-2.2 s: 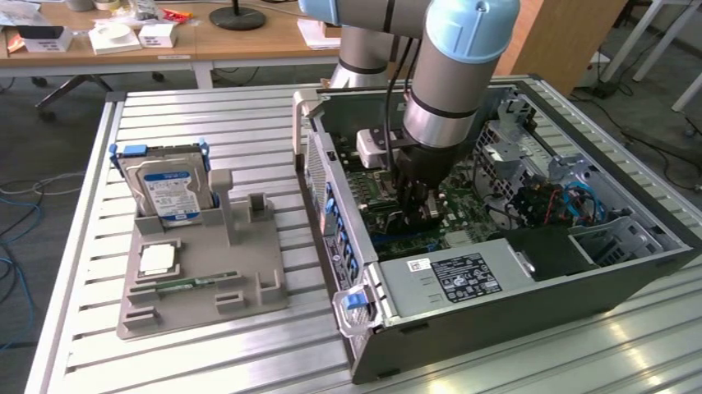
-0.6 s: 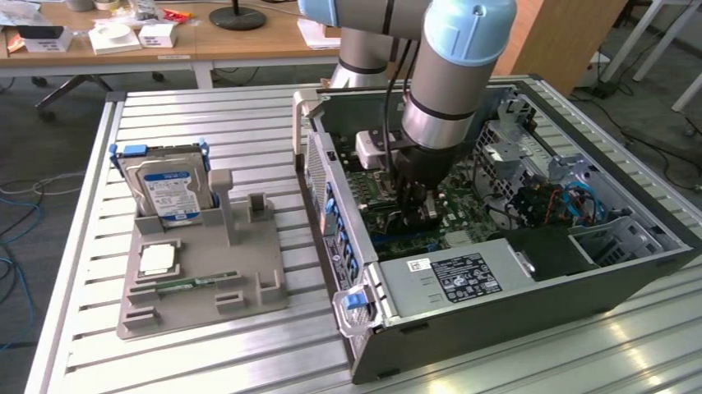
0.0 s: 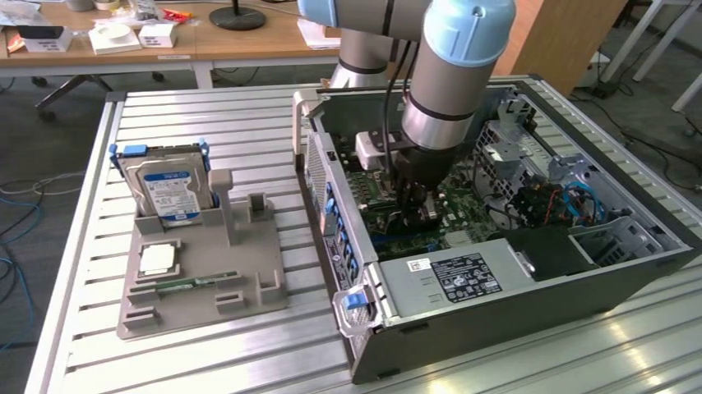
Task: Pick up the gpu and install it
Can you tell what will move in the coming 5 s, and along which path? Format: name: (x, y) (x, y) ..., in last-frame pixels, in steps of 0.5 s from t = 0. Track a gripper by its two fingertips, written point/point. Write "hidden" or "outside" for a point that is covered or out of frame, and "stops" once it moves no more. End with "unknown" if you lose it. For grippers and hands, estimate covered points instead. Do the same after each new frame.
gripper: (399, 221)/(403, 229) (398, 221)/(402, 230) (397, 221)/(401, 230) (397, 221)/(401, 230) (397, 221)/(400, 230) (396, 219)/(401, 231) (397, 215)/(403, 227) (400, 207)/(405, 220) (402, 199)/(408, 211) (405, 190)/(411, 202) (407, 183)/(413, 196)

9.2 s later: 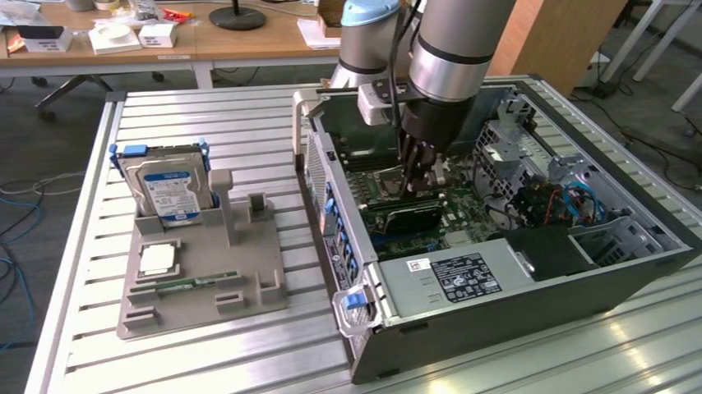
gripper: (407, 196)/(407, 197) (405, 195)/(405, 195) (403, 196)/(404, 196) (402, 200)/(402, 200) (402, 200)/(402, 200) (401, 201)/(401, 201) (399, 202)/(399, 202) (398, 204)/(398, 204) stops

